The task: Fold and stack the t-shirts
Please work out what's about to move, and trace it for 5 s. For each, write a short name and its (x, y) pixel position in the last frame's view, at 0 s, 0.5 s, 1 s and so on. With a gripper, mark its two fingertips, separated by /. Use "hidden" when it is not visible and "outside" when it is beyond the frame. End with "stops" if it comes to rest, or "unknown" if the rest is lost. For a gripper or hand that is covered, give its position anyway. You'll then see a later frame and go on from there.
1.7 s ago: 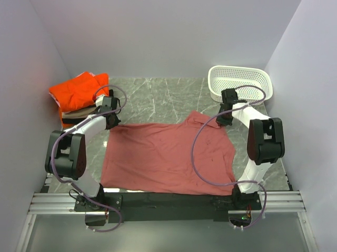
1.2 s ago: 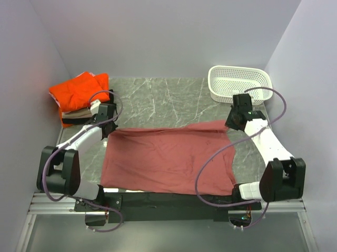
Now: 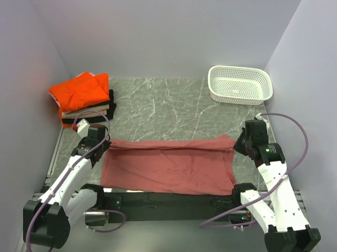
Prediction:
robot's left gripper: (103, 144)/(104, 143) (105, 148)/(115, 138) (115, 139)/(127, 132) (121, 142)/(134, 135) (120, 142)/(133, 135) (119, 143)/(132, 136) (119, 145)/(132, 138) stops
robot's right gripper: (236, 146)/(236, 146) (230, 142)/(240, 147) (202, 139)/(211, 141) (198, 141)/(207, 143) (202, 144)/(202, 144) (200, 151)/(200, 151) (195, 167)/(201, 168) (201, 150)/(210, 152) (203, 161)/(211, 162) (205, 167)/(214, 169) (204, 164)/(212, 166)

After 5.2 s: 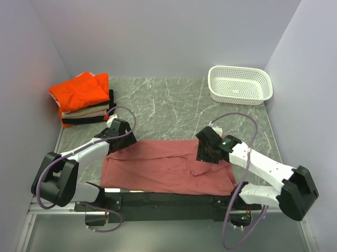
dusty pink t-shirt: (169, 166) (169, 166) (169, 166) (169, 166) (168, 164) (164, 158) (162, 151) (163, 151) (163, 149) (162, 145) (167, 142)
robot's left gripper: (120, 146)/(134, 140) (120, 147)/(133, 141) (120, 147)/(133, 141) (121, 146)/(134, 141) (121, 148)/(134, 142) (118, 158)/(130, 150) (122, 155)/(135, 149) (125, 157)/(139, 152) (129, 160)/(142, 156) (135, 164)/(147, 159) (153, 170)/(164, 165)
robot's right gripper: (199, 159)/(207, 160) (202, 168)/(210, 170) (207, 173)/(215, 175) (206, 162)/(214, 165) (200, 153)/(208, 155) (190, 132)/(198, 134) (178, 108)/(186, 109) (188, 121)/(196, 122) (189, 139)/(197, 139) (177, 124)/(184, 125) (178, 108)/(185, 109)

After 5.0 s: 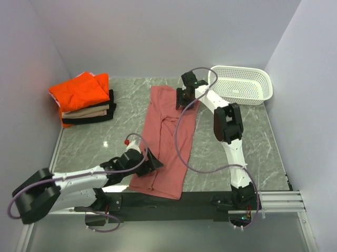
dusty pink t-shirt: (166, 142) (170, 142) (170, 142) (170, 142) (170, 143) (170, 143) (170, 143) (170, 143) (171, 142) (172, 135) (172, 130)
robot's left gripper: (152, 170)/(162, 165) (163, 163)/(176, 160) (153, 163)/(167, 160) (148, 166)/(162, 163) (137, 181)/(152, 178) (133, 190)/(148, 186) (136, 191)/(144, 189) (142, 191)/(142, 191) (149, 193)/(149, 193) (156, 174)/(156, 174) (154, 152)/(154, 152)
robot's right gripper: (177, 109)/(184, 110) (187, 106)/(195, 107) (183, 140)/(191, 139) (183, 164)/(192, 164) (181, 185)/(190, 185) (182, 194)/(191, 194) (184, 196)/(194, 197) (186, 197)/(187, 197) (190, 197)/(190, 197) (192, 176)/(192, 176) (190, 156)/(190, 156)

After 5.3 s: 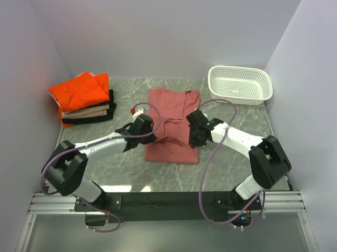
robot's left gripper: (155, 137)/(155, 137) (156, 126)/(156, 126) (154, 124)/(154, 124) (147, 118)/(159, 114) (166, 133)/(179, 132) (169, 146)/(182, 146) (171, 148)/(183, 148) (165, 146)/(179, 145) (142, 151)/(156, 148) (143, 153)/(156, 150) (149, 152)/(154, 151)
robot's right gripper: (192, 145)/(192, 145) (193, 130)/(193, 130) (194, 126)/(194, 126) (194, 118)/(201, 119) (184, 128)/(191, 128) (178, 130)/(184, 131) (180, 112)/(187, 112) (193, 130)/(200, 131) (194, 147)/(201, 148) (195, 152)/(202, 153) (196, 154)/(197, 154)

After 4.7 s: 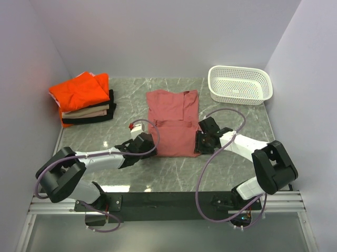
dusty pink t-shirt: (173, 123) (173, 125) (174, 140) (176, 156) (177, 160) (176, 156) (176, 154) (177, 151) stops
robot's left gripper: (146, 152)/(156, 149) (151, 154)/(151, 154) (153, 171)/(153, 171) (154, 183)/(154, 183) (158, 177)/(158, 177) (153, 153)/(153, 153) (153, 144)/(153, 144) (153, 139)/(153, 139) (135, 127)/(150, 123) (136, 145)/(150, 141) (139, 150)/(152, 146)
robot's right gripper: (195, 152)/(201, 153) (196, 156)/(196, 156) (197, 171)/(197, 171) (202, 187)/(202, 187) (204, 183)/(204, 183) (206, 155)/(206, 155) (202, 143)/(202, 143) (199, 138)/(199, 138) (198, 114)/(207, 114) (178, 148)/(185, 147) (175, 131)/(182, 130)

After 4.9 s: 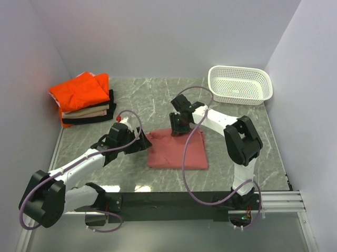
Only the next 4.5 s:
dusty pink t-shirt: (177, 150) (177, 149) (176, 149) (176, 149) (178, 147) (163, 127) (142, 104) (113, 83) (90, 80) (84, 83)
robot's left gripper: (139, 148)/(151, 145) (143, 154)/(155, 150) (150, 153)/(160, 148) (161, 151)/(169, 148) (167, 148)/(167, 148) (150, 126)/(150, 126) (132, 98)/(132, 98) (112, 72)/(112, 72) (77, 75)/(78, 75) (64, 80)/(64, 80)
robot's right gripper: (173, 135)/(179, 134) (181, 143)/(188, 143) (181, 158)/(188, 158) (180, 158)/(187, 158) (180, 158)/(186, 158) (180, 152)/(189, 151) (178, 156)/(187, 154) (177, 158)/(185, 156) (176, 160)/(184, 158) (175, 161)/(184, 159)

